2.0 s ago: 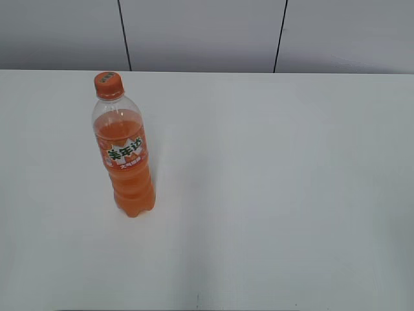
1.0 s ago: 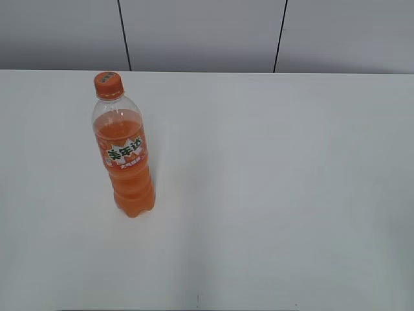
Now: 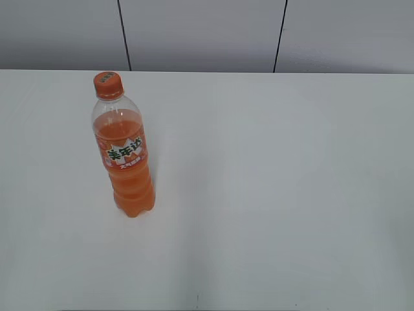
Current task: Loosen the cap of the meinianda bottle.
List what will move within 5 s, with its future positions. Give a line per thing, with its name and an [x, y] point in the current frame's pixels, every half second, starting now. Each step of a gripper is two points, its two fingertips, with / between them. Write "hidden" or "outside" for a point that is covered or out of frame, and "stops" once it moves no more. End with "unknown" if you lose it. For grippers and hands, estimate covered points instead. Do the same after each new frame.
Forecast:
robot's left gripper: outside outside outside outside outside outside outside outside [7, 112]/[31, 122] [42, 144]/[58, 155] [77, 177]/[86, 198]

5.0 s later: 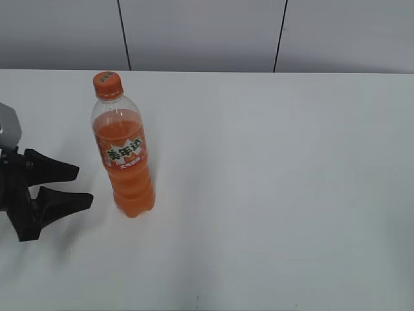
orange Meinianda soda bottle: [124, 148] [124, 148] [125, 147] [127, 147] [131, 146] [156, 137] [205, 125] [222, 141] [229, 146] stops
robot's left gripper: [77, 177]/[86, 198] [99, 170]/[107, 192] [126, 153]/[135, 178] [132, 170]/[139, 192] [133, 171]/[139, 189] [159, 162]/[165, 180] [209, 146]/[217, 165] [221, 170]/[229, 189] [224, 173]/[233, 191] stops

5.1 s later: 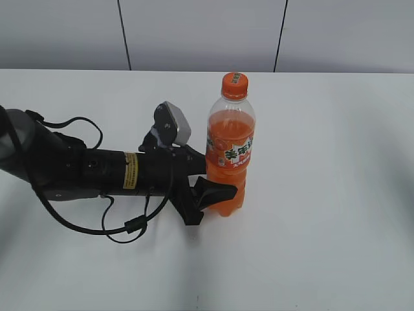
robot's right gripper: outside outside [364, 58]/[398, 62] [255, 50]/[288, 47] [225, 83]/[257, 76] [222, 92]/[253, 85] [228, 92]/[246, 87] [232, 97]/[237, 82] [244, 95]/[237, 77] [248, 94]/[238, 74] [258, 78]/[247, 47]

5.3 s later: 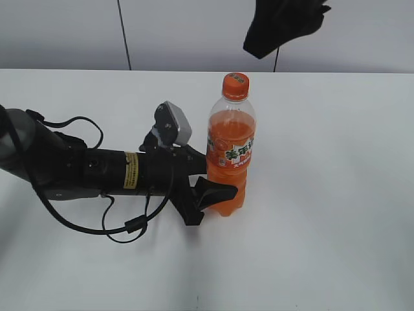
robot's left gripper: [224, 173]/[234, 191] [224, 173]/[234, 191] [224, 173]/[233, 191] [224, 173]/[233, 191] [224, 173]/[233, 191] [224, 173]/[234, 191] [225, 173]/[234, 191] [225, 174]/[234, 192] [227, 179]/[235, 199] [227, 179]/[235, 199] [226, 175]/[235, 193]
robot's right gripper: [256, 51]/[265, 21] [241, 34]/[278, 34] [227, 62]/[262, 61] [219, 86]/[252, 84] [225, 89]/[245, 87] [228, 94]/[240, 83] [243, 95]/[239, 77] [246, 95]/[240, 73] [249, 83]/[248, 46] [226, 57]/[263, 45] [222, 59]/[264, 57]

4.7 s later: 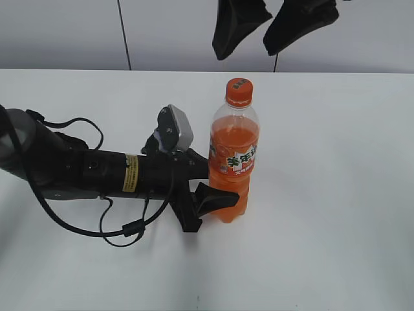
robot's right gripper: [223, 53]/[265, 50] [222, 69]/[263, 65] [220, 88]/[256, 83] [228, 88]/[248, 85] [233, 94]/[241, 80] [240, 95]/[238, 78] [246, 99]/[240, 64] [237, 57]/[263, 30] [231, 40]/[279, 45] [222, 70]/[267, 71] [222, 86]/[256, 85]

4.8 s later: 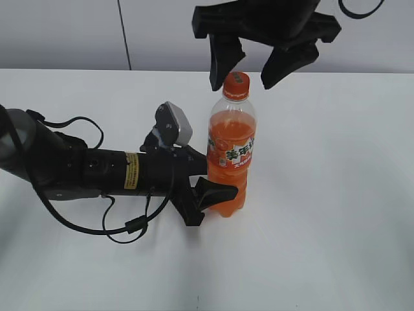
robot's right gripper: [218, 84]/[261, 83] [228, 85]/[249, 85] [232, 90]/[246, 80] [245, 92]/[240, 74] [251, 96]/[242, 67] [241, 67]/[247, 30] [230, 43]/[267, 44] [221, 75]/[255, 74] [220, 88]/[249, 86] [228, 90]/[245, 83] [245, 93]/[240, 75]

